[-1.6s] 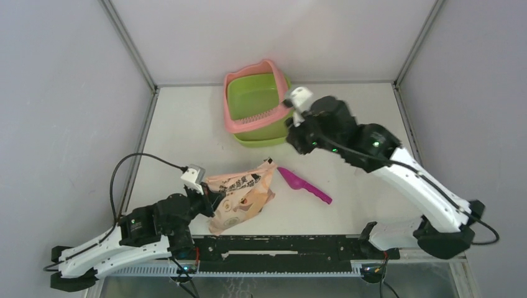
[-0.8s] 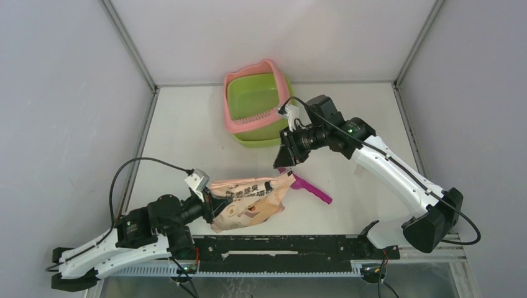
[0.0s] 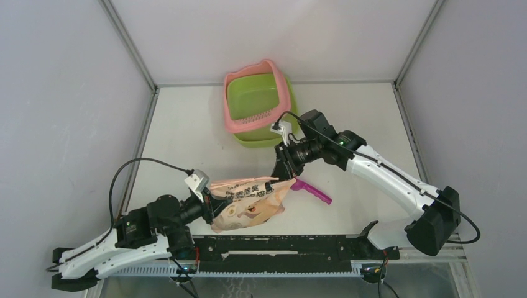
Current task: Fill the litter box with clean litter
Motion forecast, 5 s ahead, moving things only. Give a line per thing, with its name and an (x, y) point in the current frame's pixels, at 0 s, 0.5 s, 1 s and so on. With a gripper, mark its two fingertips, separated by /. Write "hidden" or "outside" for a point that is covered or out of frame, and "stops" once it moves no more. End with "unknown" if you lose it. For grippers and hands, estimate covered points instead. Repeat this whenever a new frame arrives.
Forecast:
peach cat litter bag: (247, 202) (247, 200) (248, 199) (248, 199) (248, 201) (249, 204) (248, 205) (248, 205) (249, 198) (249, 191) (249, 190)
robot's left gripper: (233, 198)/(233, 198) (232, 198)/(232, 198) (232, 199)/(232, 199) (232, 199)/(232, 199) (233, 200)/(233, 200) (233, 200)/(233, 200) (233, 200)/(233, 200) (231, 199)/(231, 199) (223, 179)/(224, 180) (221, 173)/(223, 173) (219, 177)/(220, 177)
robot's right gripper: (270, 182)/(271, 180) (264, 182)/(265, 180) (263, 179)/(264, 178) (262, 183)/(263, 181) (265, 190)/(266, 188) (266, 194)/(267, 191) (262, 195)/(264, 190) (261, 195)/(261, 195) (262, 184)/(262, 184) (253, 191)/(253, 191) (256, 196)/(258, 192)

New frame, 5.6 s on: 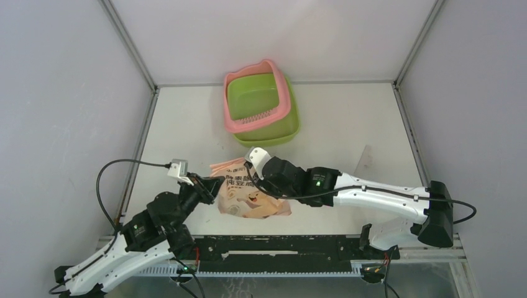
peach cat litter bag: (249, 190) (245, 185) (240, 179) (241, 188) (252, 177) stops
robot's left gripper: (223, 176)/(224, 176) (215, 171)/(216, 171) (208, 162)/(215, 161) (213, 178)/(218, 177) stops
robot's right gripper: (265, 182)/(265, 182) (256, 167)/(256, 167) (249, 164)/(249, 164) (244, 208)/(246, 202) (272, 183)/(274, 180) (286, 163)/(288, 161) (280, 152)/(280, 152) (275, 149)/(275, 149) (278, 147)/(278, 147) (275, 152)/(275, 152) (267, 162)/(267, 162)

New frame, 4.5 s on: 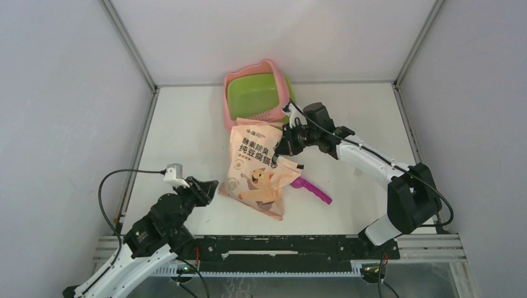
peach cat litter bag: (257, 170) (254, 174) (250, 180) (248, 185) (248, 184) (252, 180) (255, 176) stops
robot's right gripper: (274, 152)/(274, 152) (265, 164)/(265, 164) (261, 189)/(263, 185) (257, 203)/(259, 198) (255, 203)/(261, 194) (268, 184)/(273, 178) (273, 175)/(279, 169) (273, 176)/(278, 171) (272, 178)/(277, 173) (271, 175)/(276, 170) (268, 181)/(272, 177)

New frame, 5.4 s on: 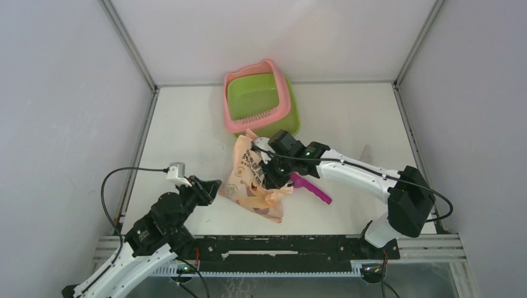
peach cat litter bag: (254, 179) (258, 195) (248, 177) (245, 172) (243, 175) (246, 186) (250, 192) (250, 183) (257, 170) stops
robot's left gripper: (216, 180)/(220, 180) (216, 181)/(219, 180) (204, 175)/(208, 174) (192, 174)/(204, 170) (196, 160)/(215, 151) (214, 167)/(227, 166) (225, 169)/(236, 170) (230, 168)/(235, 172) (230, 171)/(235, 173) stops
robot's right gripper: (267, 187)/(267, 187) (249, 189)/(249, 189) (234, 177)/(234, 177) (244, 187)/(244, 187) (253, 197)/(253, 197) (254, 208)/(254, 208) (252, 216)/(252, 216) (255, 216)/(255, 213) (284, 159)/(290, 154) (284, 158)/(289, 155) (277, 165)/(281, 161)

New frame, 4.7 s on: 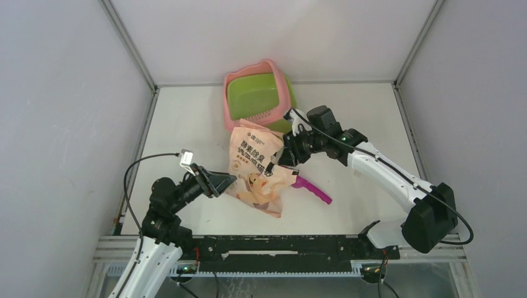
peach cat litter bag: (258, 170) (258, 170) (255, 172) (252, 174) (247, 179) (244, 172) (244, 171) (247, 182) (252, 184) (259, 171) (261, 167)
robot's left gripper: (230, 174)/(236, 176) (230, 174)/(236, 176) (229, 174)/(235, 176) (229, 174)/(235, 176) (228, 175)/(234, 177) (226, 174)/(232, 176) (226, 173)/(232, 176) (226, 174)/(235, 177) (219, 178)/(229, 181) stops
robot's right gripper: (278, 163)/(283, 160) (277, 161)/(281, 158) (270, 163)/(274, 160) (258, 178)/(258, 178) (255, 173)/(255, 173) (252, 149)/(252, 149) (253, 141)/(253, 141) (262, 172)/(262, 172) (262, 195)/(265, 189) (282, 174)/(287, 169) (301, 146)/(301, 146)

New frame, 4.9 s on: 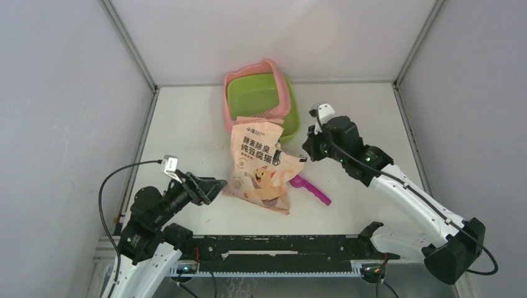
peach cat litter bag: (261, 167) (261, 167) (261, 167) (261, 167) (260, 169) (255, 179) (250, 195) (250, 197) (250, 198) (251, 195) (253, 193)
robot's left gripper: (216, 178)/(226, 180) (216, 178)/(226, 180) (216, 178)/(226, 180) (216, 178)/(226, 180) (216, 178)/(226, 180) (217, 178)/(227, 180) (209, 178)/(220, 180) (206, 182)/(221, 178) (211, 177)/(227, 175) (227, 187)/(245, 193) (220, 171)/(241, 179)
robot's right gripper: (302, 147)/(302, 147) (286, 152)/(286, 152) (281, 149)/(281, 149) (280, 146)/(280, 146) (274, 157)/(274, 157) (260, 186)/(261, 185) (255, 225)/(257, 215) (255, 220)/(259, 210) (261, 221)/(264, 212) (266, 215)/(268, 207) (267, 219)/(269, 210)

